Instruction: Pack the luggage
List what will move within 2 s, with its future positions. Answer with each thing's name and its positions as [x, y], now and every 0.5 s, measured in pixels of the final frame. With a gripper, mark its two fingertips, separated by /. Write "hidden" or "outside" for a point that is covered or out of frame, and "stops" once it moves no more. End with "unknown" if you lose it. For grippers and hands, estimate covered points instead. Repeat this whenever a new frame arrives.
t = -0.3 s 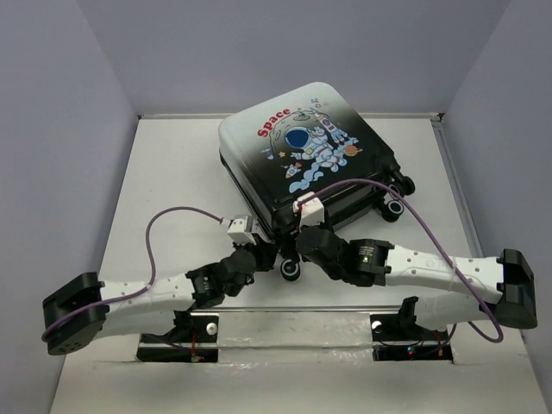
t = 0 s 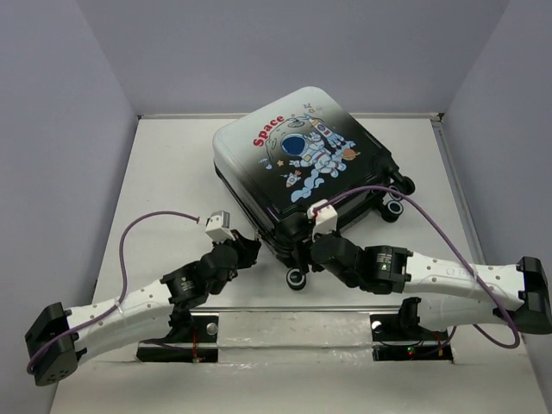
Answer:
black and white astronaut suitcase: [307, 176] [299, 172] [293, 169] stops
robot's left gripper: [256, 240]/[256, 240] [221, 213]/[225, 211] [186, 195]/[208, 187] [189, 181]/[207, 192] [191, 188]/[212, 201]
robot's right gripper: [296, 250]/[317, 239] [321, 245]/[321, 245] [293, 259]/[317, 243] [310, 243]/[329, 216] [376, 210]/[395, 194]

